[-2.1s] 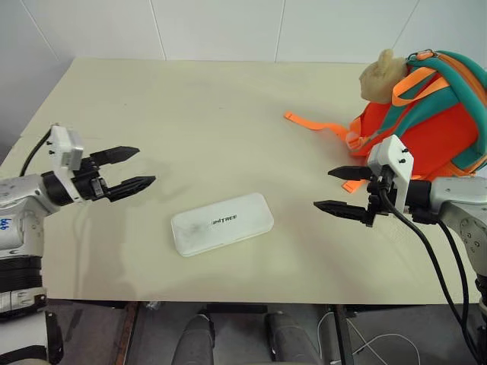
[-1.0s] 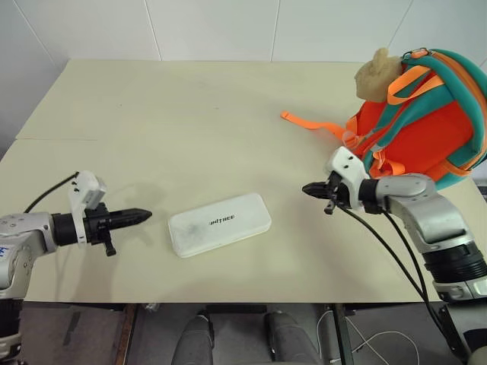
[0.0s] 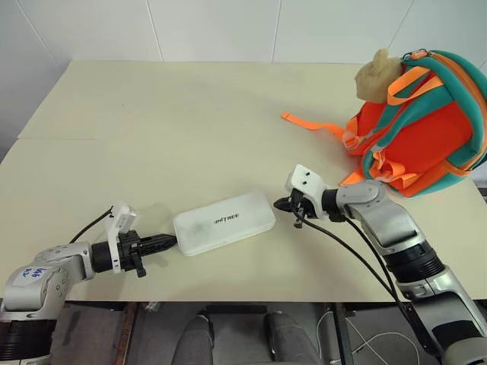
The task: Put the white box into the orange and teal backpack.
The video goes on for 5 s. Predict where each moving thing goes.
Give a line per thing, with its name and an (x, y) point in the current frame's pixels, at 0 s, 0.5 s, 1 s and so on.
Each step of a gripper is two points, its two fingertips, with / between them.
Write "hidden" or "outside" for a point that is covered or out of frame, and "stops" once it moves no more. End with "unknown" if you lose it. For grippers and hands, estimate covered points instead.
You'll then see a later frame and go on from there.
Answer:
white box: (224, 223) (237, 222) (243, 227) (245, 230) (245, 230) (245, 230) (246, 229) (250, 228) (250, 227) (251, 227) (237, 193)
left gripper: (177, 238)/(177, 241) (187, 226)/(188, 229) (187, 225)/(188, 227) (177, 220)/(183, 226) (174, 220)/(184, 227) (193, 230)/(198, 227) (201, 230)/(207, 218) (210, 230)/(217, 220) (212, 229)/(218, 225) (213, 230)/(218, 227) (199, 198)/(203, 194)
right gripper: (275, 202)/(273, 205) (287, 214)/(285, 217) (298, 220)/(297, 223) (315, 213)/(312, 226) (328, 201)/(322, 230) (320, 205)/(314, 236) (313, 204)/(306, 235) (303, 200)/(299, 231) (305, 198)/(300, 227) (317, 191)/(306, 220) (387, 170)/(363, 194)

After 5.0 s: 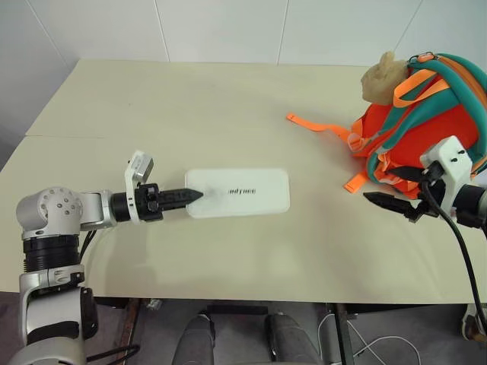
white box: (237, 193) (246, 141) (213, 116) (177, 93) (167, 91) (159, 86) (145, 75) (164, 111) (191, 139) hidden hidden
orange and teal backpack: (425, 125) (425, 125) (407, 122) (371, 120) (305, 135) (292, 150) (293, 154) (294, 154) (294, 154) (297, 152) (301, 150)
beige plush zipper charm: (379, 78) (379, 78) (358, 80) (315, 86) (243, 116) (239, 150) (254, 159) (254, 160) (254, 162) (251, 157) (247, 150)
left gripper: (199, 198)/(203, 194) (205, 160)/(208, 154) (178, 138)/(181, 130) (148, 118)/(150, 108) (138, 114)/(139, 105) (125, 116)/(126, 105) (100, 120)/(100, 105) (112, 142)/(116, 138) (142, 145)/(148, 159) (195, 142)/(201, 155) (253, 141)/(256, 151)
right gripper: (387, 170)/(363, 194) (374, 146)/(366, 135) (345, 123)/(339, 112) (306, 110)/(301, 102) (259, 139)/(253, 135) (264, 174)/(258, 173) (285, 191)/(280, 192) (285, 189)/(279, 192) (284, 188)/(279, 190) (281, 188)/(275, 190) (276, 188)/(271, 190)

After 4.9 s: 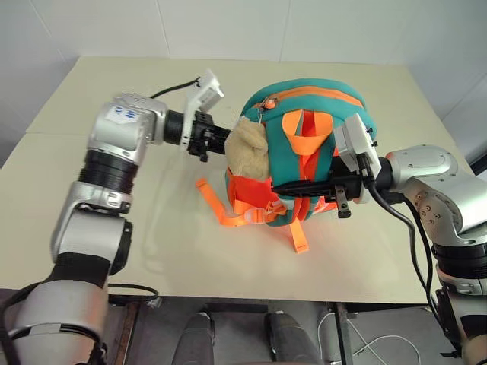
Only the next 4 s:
orange and teal backpack: (300, 149) (304, 152) (301, 152) (301, 152) (302, 153) (297, 155) (292, 158) (295, 159) (300, 163)
beige plush zipper charm: (247, 150) (248, 152) (244, 157) (245, 157) (247, 156) (220, 155) (194, 164) (206, 186) (212, 174)
left gripper: (251, 141)/(254, 149) (260, 140)/(262, 157) (218, 148)/(223, 172) (231, 150)/(237, 170) (245, 153)/(252, 167) (215, 154)/(220, 162) (190, 166)/(194, 170) (204, 188)/(207, 191) (157, 165)/(173, 178)
right gripper: (276, 187)/(271, 189) (275, 189)/(270, 191) (274, 191)/(269, 193) (274, 190)/(268, 192) (273, 189)/(267, 191) (275, 191)/(269, 193) (275, 195)/(269, 197) (282, 198)/(276, 199) (353, 177)/(345, 217)

